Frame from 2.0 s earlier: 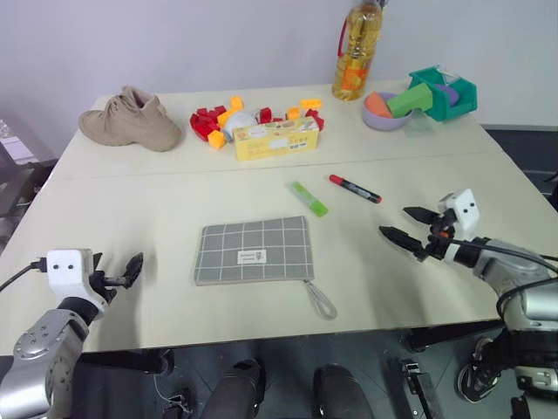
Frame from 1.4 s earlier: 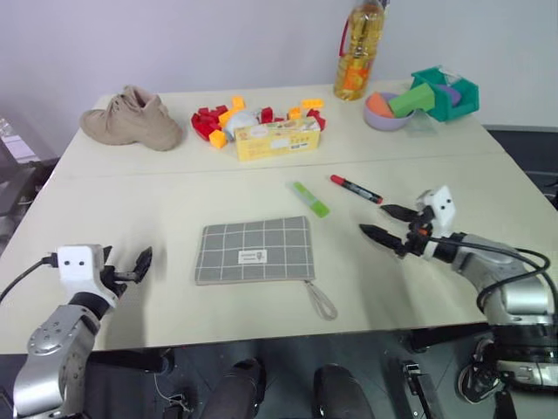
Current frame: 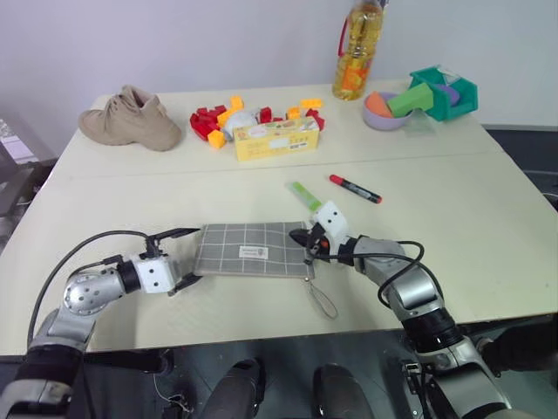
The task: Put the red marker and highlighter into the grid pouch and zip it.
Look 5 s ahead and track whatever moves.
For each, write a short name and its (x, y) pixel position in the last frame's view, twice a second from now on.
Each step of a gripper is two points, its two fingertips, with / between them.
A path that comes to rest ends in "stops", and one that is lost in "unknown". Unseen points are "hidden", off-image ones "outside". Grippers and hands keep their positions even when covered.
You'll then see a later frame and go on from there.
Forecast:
gray grid pouch: (255, 250) (253, 247) (253, 230) (247, 191) (262, 192) (263, 193) (251, 186) (234, 181) (234, 184) (238, 184) (250, 183)
green highlighter: (308, 198) (308, 198) (308, 198) (308, 198) (308, 198) hidden hidden (308, 198) (310, 194) (313, 178) (298, 186)
left gripper: (201, 229)/(203, 276) (224, 239)/(216, 254) (223, 240)/(220, 250) (218, 215)/(220, 222) (234, 216)/(235, 223) (236, 216)/(239, 223) (228, 210)/(231, 217) (212, 205)/(216, 211) (211, 206)/(215, 212) (215, 206)/(219, 212) (225, 205)/(229, 211)
right gripper: (289, 233)/(292, 237) (288, 231)/(293, 235) (297, 213)/(307, 212) (292, 203)/(316, 183) (293, 188)/(308, 179) (279, 200)/(282, 197) (280, 210)/(289, 203) (298, 211)/(314, 199) (308, 210)/(322, 197) (322, 193)/(331, 183) (309, 203)/(318, 188)

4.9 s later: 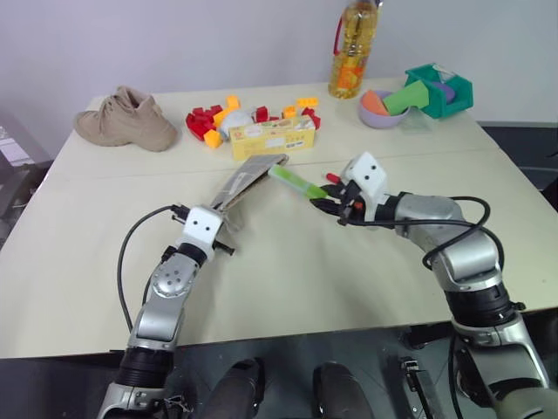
gray grid pouch: (248, 180) (262, 195) (276, 211) (289, 215) (286, 205) (268, 187) (258, 182) (261, 183) (270, 189) (287, 200) (294, 192)
green highlighter: (297, 182) (302, 200) (307, 217) (314, 222) (286, 205) (269, 186) (259, 181) (263, 182) (270, 185) hidden hidden
red and black marker: (354, 188) (354, 188) (354, 188) (354, 188) (354, 188) (353, 186) (342, 182) (306, 197) (296, 200) (289, 207) (291, 194)
left gripper: (222, 203)/(226, 209) (238, 213)/(240, 219) (254, 223)/(255, 229) (261, 228)/(262, 234) (256, 219)/(257, 226) (240, 205)/(244, 211) (232, 200)/(236, 206) (234, 200)/(239, 205) (244, 205)/(248, 211) (264, 210)/(267, 216) (270, 203)/(273, 209)
right gripper: (310, 200)/(319, 187) (308, 214)/(315, 195) (305, 229)/(312, 204) (310, 241)/(319, 202) (329, 225)/(341, 190) (354, 194)/(370, 181) (353, 196)/(361, 189) (324, 207)/(330, 198) (312, 208)/(316, 200) (295, 211)/(298, 204) (277, 211)/(286, 199)

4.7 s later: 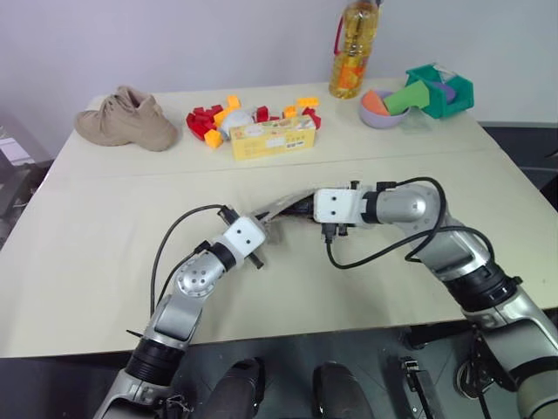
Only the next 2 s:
gray grid pouch: (291, 207) (295, 183) (299, 159) (295, 167) (292, 178)
red and black marker: (286, 209) (294, 183) (302, 156) hidden hidden
left gripper: (269, 211)/(271, 217) (270, 197)/(274, 204) (271, 183)/(277, 190) (268, 187)/(271, 194) (264, 194)/(265, 198)
right gripper: (279, 212)/(284, 205) (276, 210)/(288, 195) (273, 209)/(291, 184) (314, 180)/(323, 167) (368, 145)/(368, 141)

